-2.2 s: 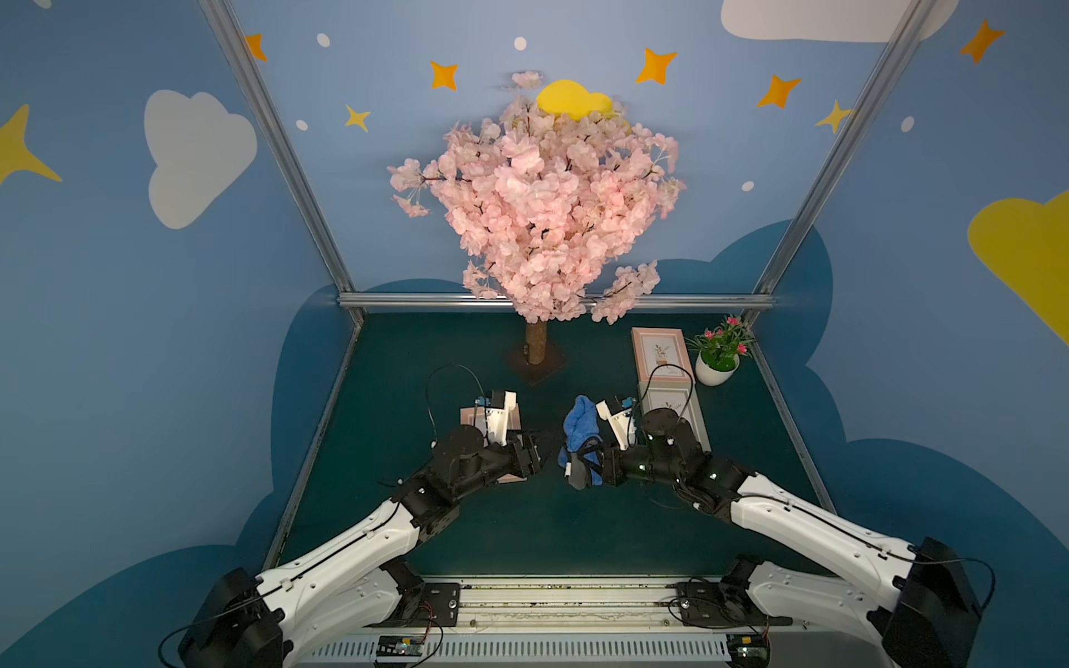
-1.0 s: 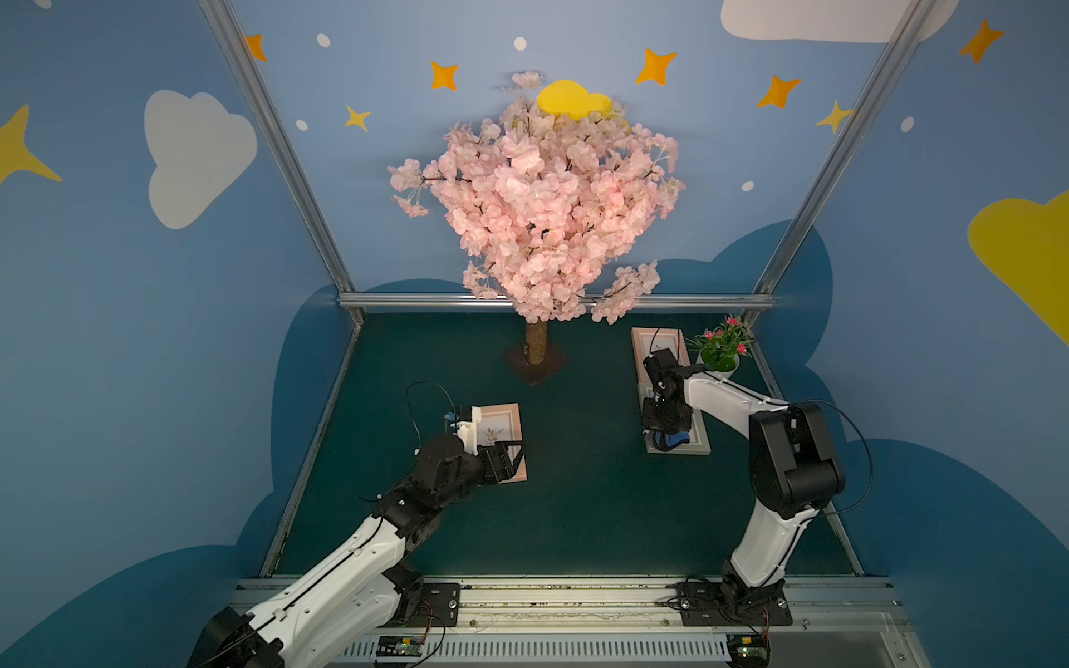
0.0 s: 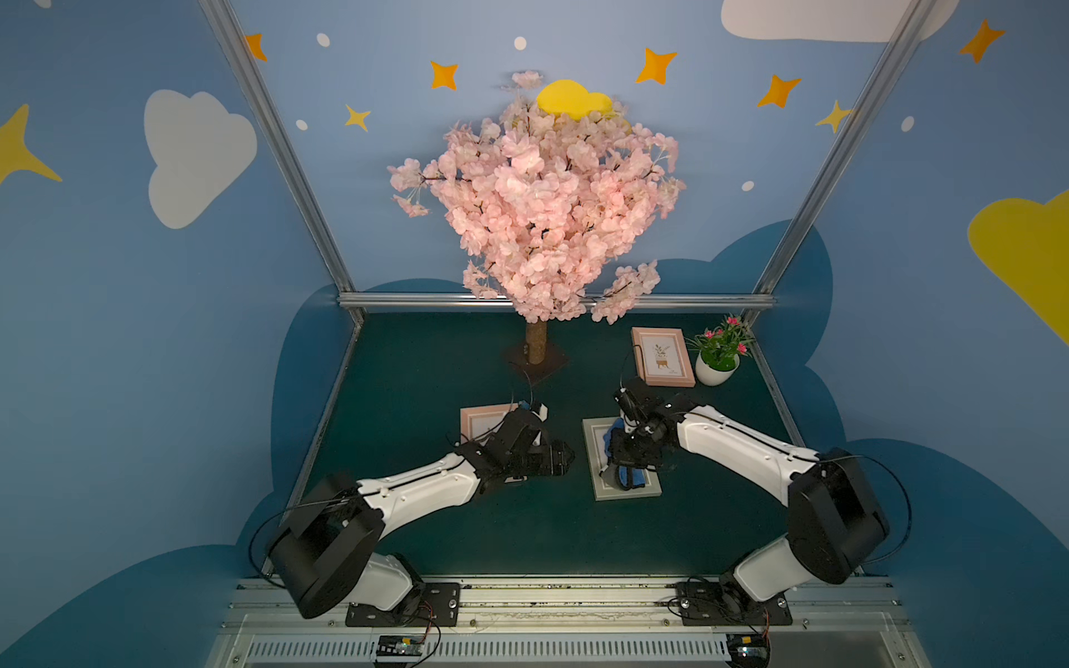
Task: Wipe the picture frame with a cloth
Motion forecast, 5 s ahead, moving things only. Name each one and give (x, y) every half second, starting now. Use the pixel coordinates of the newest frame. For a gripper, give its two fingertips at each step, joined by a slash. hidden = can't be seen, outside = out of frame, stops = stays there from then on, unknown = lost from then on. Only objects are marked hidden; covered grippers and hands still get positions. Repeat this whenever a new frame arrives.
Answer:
blue cloth: (625, 461) (665, 456) (645, 478) (635, 469) (633, 479) (632, 457) (632, 471) (614, 450) (608, 447) stops
grey-green picture frame: (621, 458) (623, 458) (611, 458) (605, 458) stops
left gripper: (570, 468)/(570, 449) (608, 481)/(610, 469) (588, 481)/(590, 471) (575, 484)/(576, 474) stops
right gripper: (618, 466)/(620, 458) (656, 461)/(660, 454) (635, 479)/(638, 473) (625, 473)/(628, 466) (625, 479)/(628, 473) (624, 459)/(627, 452) (622, 471)/(626, 465) (605, 452)/(609, 445) (601, 449)/(604, 442) stops

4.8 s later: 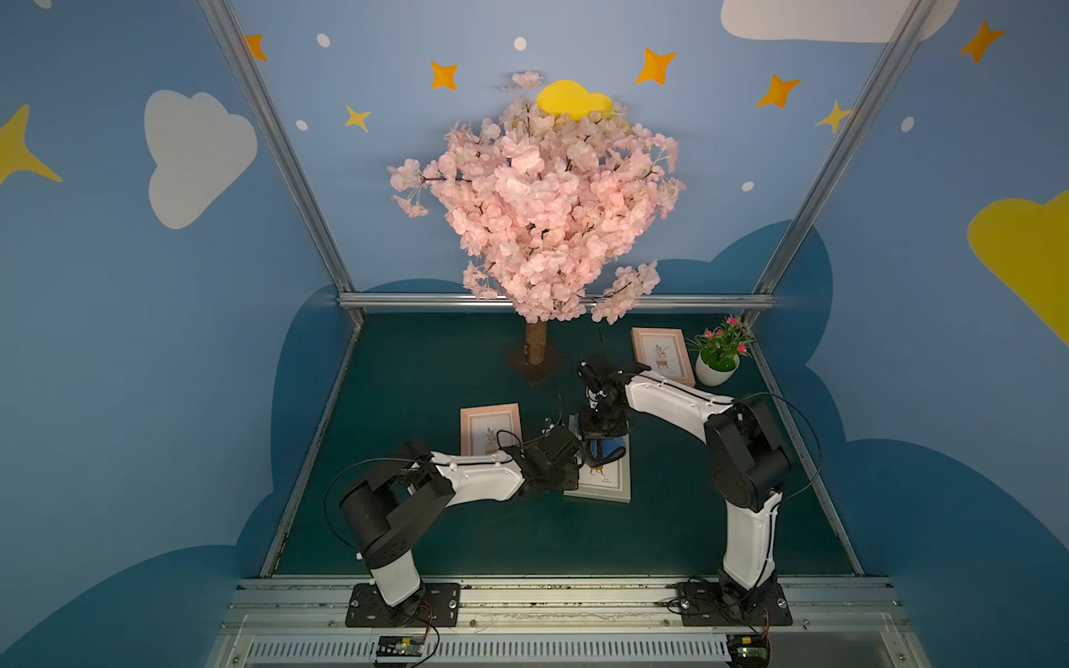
blue cloth: (600, 443) (609, 445) (618, 456) (623, 469) (626, 458) (630, 474) (625, 476) (621, 476) (614, 465) (606, 455) (610, 449)
right gripper: (593, 444)/(596, 438) (601, 446)/(605, 439) (610, 458)/(613, 451) (613, 472)/(617, 465) (616, 459)/(619, 453) (620, 476)/(623, 469) (616, 479)/(619, 472) (612, 479)/(616, 473) (607, 468)/(611, 462) (598, 457)/(602, 450) (602, 450)/(605, 444)

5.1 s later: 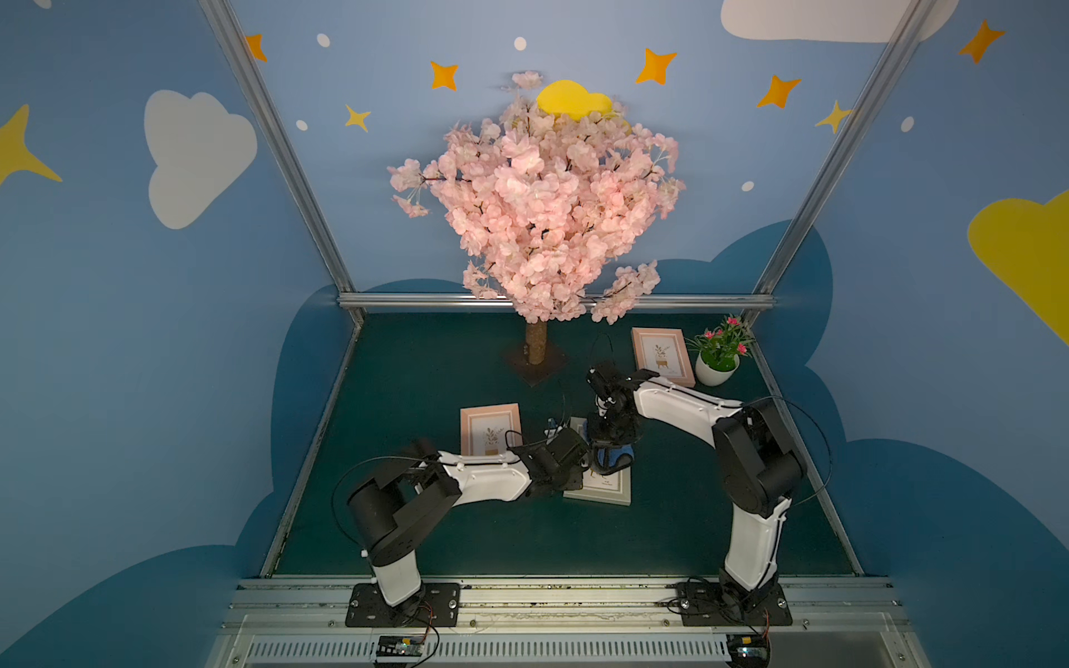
blue cloth: (611, 448) (616, 451) (608, 461) (610, 468) (610, 470) (610, 472) (612, 475) (623, 465) (622, 454) (622, 459) (623, 442)
right gripper: (603, 449)/(606, 443) (608, 453)/(611, 446) (600, 463)/(603, 456) (603, 471)/(606, 464) (604, 475)/(607, 468) (606, 479)/(609, 472) (609, 482)/(612, 475) (617, 468)/(620, 461) (614, 454)/(617, 447) (613, 459)/(616, 453) (613, 440)/(616, 434)

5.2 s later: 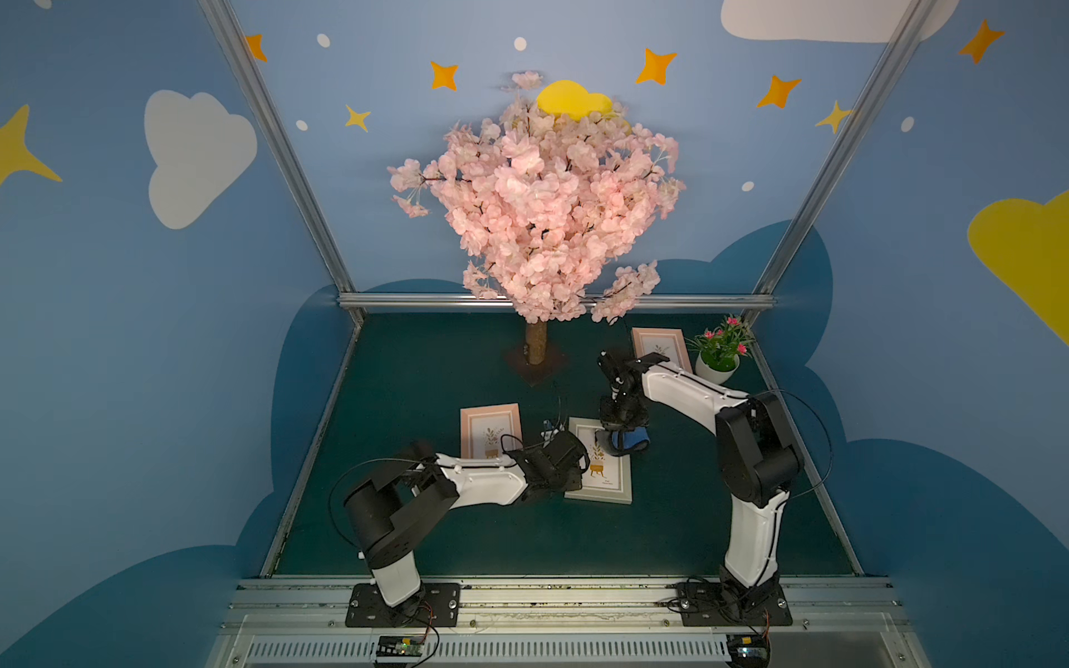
blue cloth: (623, 436) (596, 438) (606, 436) (616, 435) (616, 435) (603, 438) (599, 449) (604, 465) (605, 468) (610, 465) (614, 452)
right gripper: (613, 433)/(616, 426) (588, 438)/(591, 431) (598, 435)/(601, 428) (607, 432)/(611, 426) (608, 433)/(612, 426) (597, 438)/(600, 431) (594, 452)/(597, 445) (598, 468)/(602, 462) (599, 473)/(602, 466) (605, 471)/(608, 464) (607, 455)/(610, 448)

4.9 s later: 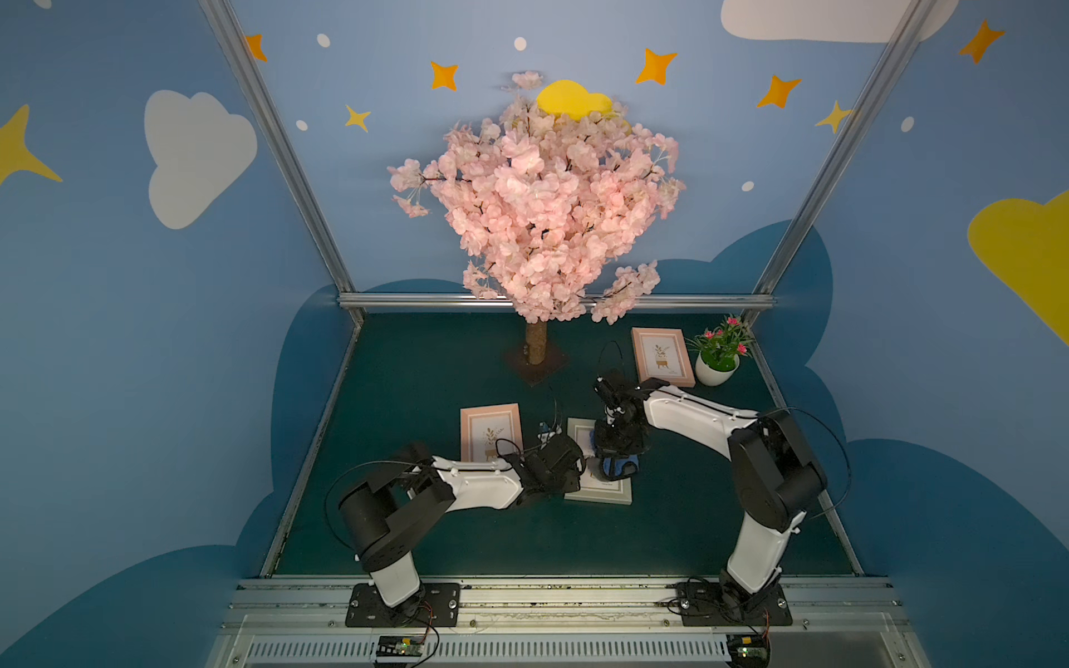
blue cloth: (615, 454) (611, 444) (612, 441) (615, 444) (618, 448) (612, 447) (606, 446) (605, 464) (616, 466) (623, 469) (613, 481)
right gripper: (608, 458)/(611, 451) (603, 443)/(607, 437) (603, 440)/(607, 434) (606, 445)/(610, 438) (610, 449)/(613, 443) (604, 449)/(607, 442) (599, 448)/(602, 441) (596, 468)/(600, 461) (610, 469)/(613, 463) (620, 476)/(623, 469) (606, 486)/(610, 479)

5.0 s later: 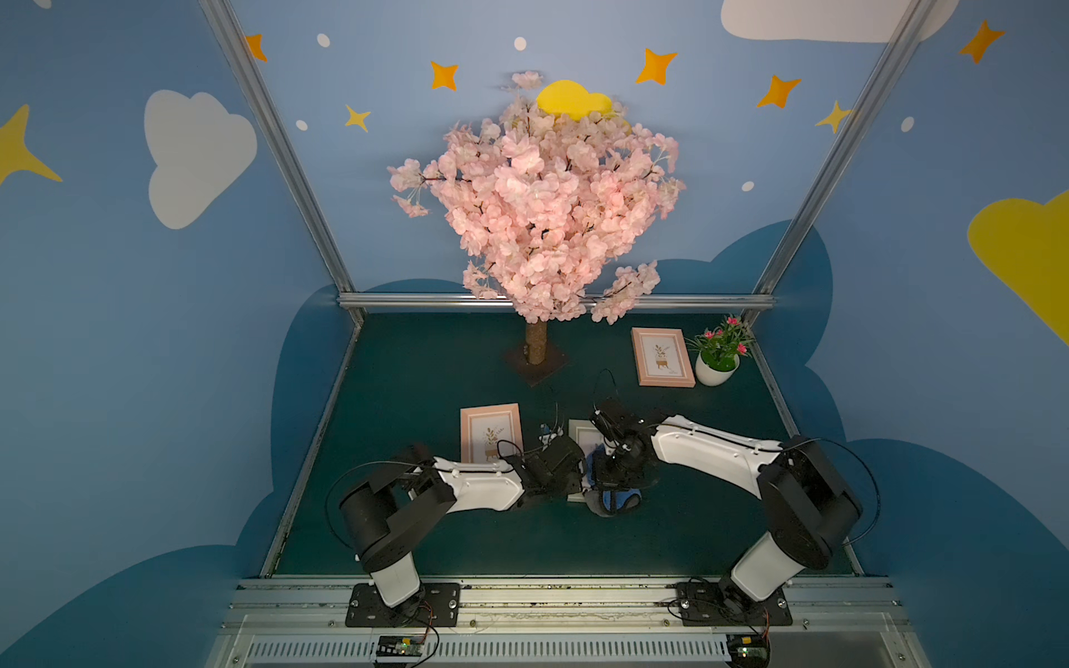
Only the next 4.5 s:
blue cloth: (613, 481) (602, 454) (601, 439) (618, 442) (635, 445) (625, 449) (608, 453) (610, 449) (615, 473) (661, 474)
right gripper: (606, 486)/(610, 479) (595, 457)/(598, 450) (594, 441)/(598, 434) (610, 445)/(614, 438) (627, 448)/(630, 442) (616, 451)/(620, 445) (600, 454)/(603, 448) (601, 451)/(605, 444) (608, 478)/(611, 471) (651, 473)/(655, 466)

